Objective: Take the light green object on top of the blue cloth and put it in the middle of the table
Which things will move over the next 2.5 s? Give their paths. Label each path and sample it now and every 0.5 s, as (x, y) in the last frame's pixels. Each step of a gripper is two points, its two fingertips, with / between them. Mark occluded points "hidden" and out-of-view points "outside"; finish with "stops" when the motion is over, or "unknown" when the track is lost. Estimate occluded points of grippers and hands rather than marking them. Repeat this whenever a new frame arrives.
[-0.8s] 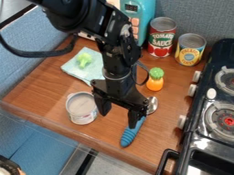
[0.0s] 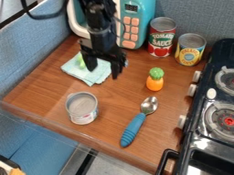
light green toy broccoli: (84, 60) (84, 60) (83, 60) (83, 60) (86, 61) (114, 57)
light blue cloth: (89, 66) (89, 66) (88, 66) (85, 65) stops
black robot gripper: (91, 71)/(114, 79) (76, 58)/(97, 65) (69, 55)/(88, 61) (75, 63)/(92, 69) (80, 63)/(93, 69) (107, 59)/(121, 65)

